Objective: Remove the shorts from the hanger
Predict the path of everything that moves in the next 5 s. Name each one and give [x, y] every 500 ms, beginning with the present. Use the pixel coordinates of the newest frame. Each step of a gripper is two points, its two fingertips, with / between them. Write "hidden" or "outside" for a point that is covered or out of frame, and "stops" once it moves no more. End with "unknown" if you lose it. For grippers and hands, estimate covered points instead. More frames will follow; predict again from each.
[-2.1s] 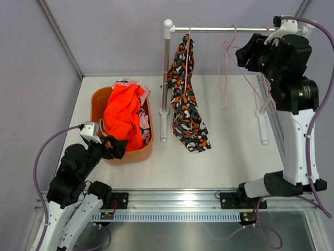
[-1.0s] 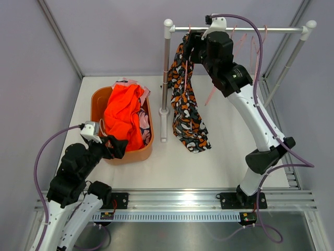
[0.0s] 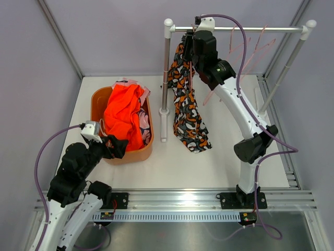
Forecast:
orange camouflage shorts: [187, 102] [189, 102] [200, 105] [215, 130] [211, 147] [211, 149] [210, 145] [207, 138] [212, 147] [213, 166] [207, 182]
pink wire hanger: [190, 68] [192, 67] [208, 71] [220, 92] [210, 111] [209, 113] [208, 112] [206, 111] [208, 113] [206, 105] [201, 92]
robot's left gripper: [110, 137]/[127, 140] [110, 137]/[127, 140] [111, 137]/[129, 139] [133, 111]/[152, 116] [174, 102]/[195, 107] [179, 103]/[199, 106] [185, 102]/[185, 102] [173, 87]/[173, 87] [184, 97]/[184, 97] [210, 159]/[210, 159] [202, 178]/[202, 178]
robot's right gripper: [186, 46]/[193, 47] [191, 48]/[191, 48] [204, 50]/[204, 50] [217, 77]/[217, 77] [202, 100]/[202, 100] [203, 101]/[203, 101] [204, 101]/[204, 101] [205, 101]/[205, 101] [210, 103]/[210, 103] [203, 93]/[203, 93] [196, 69]/[196, 69]

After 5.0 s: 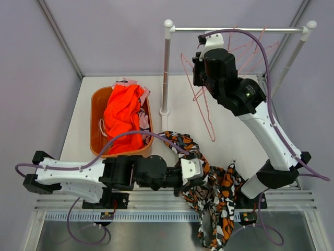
orange camouflage shorts: [209, 186] [169, 127] [113, 95] [118, 117] [121, 120] stops
pink wire hanger: [200, 92] [209, 97] [218, 101] [218, 106] [229, 115] [239, 118] [220, 87] [218, 70] [209, 67] [206, 67] [209, 64]
robot's left gripper: [204, 181]/[204, 181] [131, 51]/[131, 51] [100, 32]/[100, 32] [132, 94]/[132, 94] [140, 121]/[142, 119] [134, 115]/[145, 106] [125, 102]/[139, 96] [124, 108]/[138, 106] [125, 113]/[140, 111] [125, 114]/[140, 113] [123, 118]/[139, 118]
robot's right gripper: [196, 69]/[196, 69] [205, 73]/[205, 73] [216, 78]/[216, 78] [215, 81]/[215, 81] [225, 89]/[225, 89] [239, 92]/[239, 92] [213, 65]/[213, 65] [212, 45]/[212, 45] [203, 48]/[203, 48] [200, 51]/[201, 51] [196, 54]/[215, 51]

